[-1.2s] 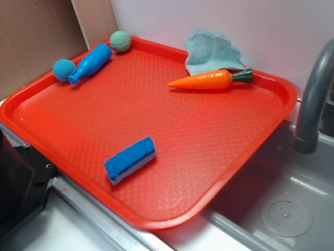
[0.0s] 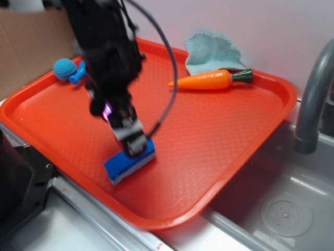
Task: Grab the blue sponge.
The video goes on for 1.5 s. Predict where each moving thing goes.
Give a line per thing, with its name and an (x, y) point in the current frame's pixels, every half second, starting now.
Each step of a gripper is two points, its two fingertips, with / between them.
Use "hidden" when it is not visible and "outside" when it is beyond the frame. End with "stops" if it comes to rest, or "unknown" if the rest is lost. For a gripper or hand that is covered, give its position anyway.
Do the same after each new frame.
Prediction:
blue sponge: (130, 161) (125, 159) (112, 133) (87, 73)
robot's right gripper: (115, 116)/(134, 140) (139, 147)/(156, 173) (129, 129)/(137, 147) (112, 65)/(121, 81)

